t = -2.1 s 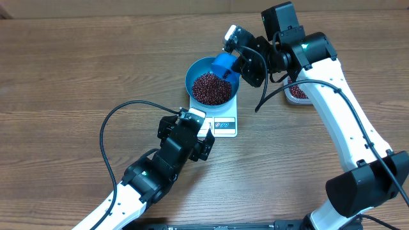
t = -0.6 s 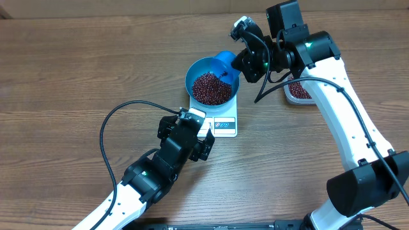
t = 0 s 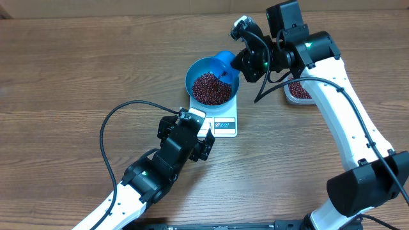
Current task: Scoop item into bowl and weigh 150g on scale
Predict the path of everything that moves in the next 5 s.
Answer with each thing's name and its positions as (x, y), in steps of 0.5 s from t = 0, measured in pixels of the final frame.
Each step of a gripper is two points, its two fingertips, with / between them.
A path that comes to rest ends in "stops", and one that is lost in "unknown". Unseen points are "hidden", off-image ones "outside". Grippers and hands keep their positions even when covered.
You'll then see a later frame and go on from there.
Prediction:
blue plastic scoop: (229, 66) (228, 63) (258, 57) (287, 50) (311, 59) (323, 68) (325, 69) (319, 71) (310, 77) (313, 83) (314, 85)
robot's right gripper: (235, 63)/(235, 63) (234, 61)/(234, 61) (244, 45)/(244, 45) (296, 43)/(296, 43) (320, 56)/(320, 56) (325, 60)/(325, 60) (325, 59)/(325, 59) (322, 61)/(322, 61) (317, 67)/(317, 67) (319, 60)/(324, 71) (318, 56)/(326, 74)

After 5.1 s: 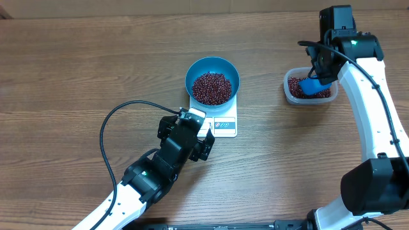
robot's right gripper: (318, 56)/(326, 73) (317, 55)/(325, 72) (311, 69)/(319, 85) (311, 76)/(322, 94) (330, 62)/(342, 87) (323, 71)/(337, 97) (309, 101)/(326, 125) (305, 98)/(328, 120) (311, 86)/(348, 93) (312, 86)/(350, 90) (312, 86)/(350, 89)

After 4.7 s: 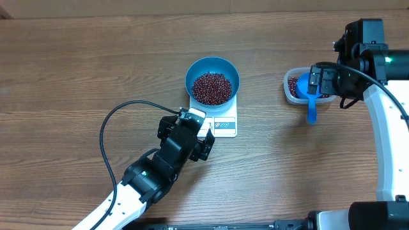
robot's left gripper: (178, 118)/(208, 131) (178, 118)/(208, 131) (178, 118)/(208, 131) (178, 118)/(208, 131) (179, 123)/(208, 136) (183, 127)/(209, 140) (184, 125)/(211, 138) (184, 125)/(211, 138) (185, 122)/(212, 133) (176, 113)/(205, 118) (182, 109)/(211, 116)

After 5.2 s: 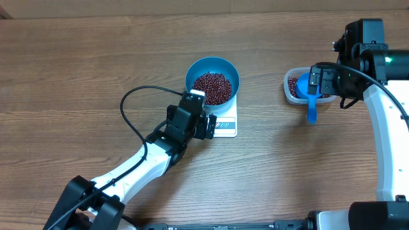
robot's left gripper: (183, 110)/(212, 117) (184, 109)/(212, 117) (187, 117)/(215, 128) (186, 129)/(213, 140) (186, 129)/(213, 141) (177, 117)/(206, 132) (144, 104)/(180, 117) (108, 114)/(147, 117) (105, 136)/(138, 132) stops

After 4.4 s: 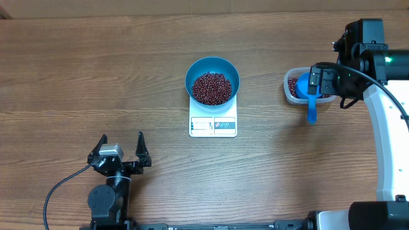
robot's right gripper: (312, 86)/(350, 89) (312, 86)/(350, 89) (312, 86)/(350, 89) (312, 86)/(350, 89) (314, 63)/(351, 67) (310, 58)/(348, 60) (306, 89)/(344, 85) (296, 118)/(332, 113) (292, 129)/(326, 124) stops

